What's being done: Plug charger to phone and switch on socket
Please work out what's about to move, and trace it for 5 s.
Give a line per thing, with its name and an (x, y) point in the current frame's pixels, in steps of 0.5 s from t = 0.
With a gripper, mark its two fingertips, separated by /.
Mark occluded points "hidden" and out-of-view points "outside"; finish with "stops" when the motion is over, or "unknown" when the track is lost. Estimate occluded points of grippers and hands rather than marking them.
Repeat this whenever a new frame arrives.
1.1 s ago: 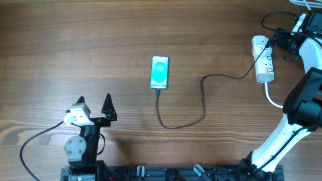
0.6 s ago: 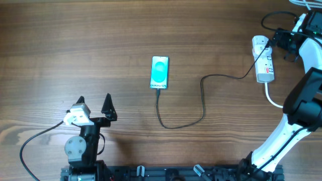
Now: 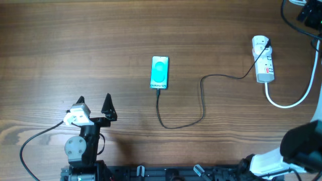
robot's right gripper: (309, 3)/outside outside (269, 40)/(304, 45) (243, 53)/(273, 55) (216, 82)/(238, 79) (214, 101)/(234, 97) (218, 101)/(241, 98) (216, 99)/(242, 90) stops

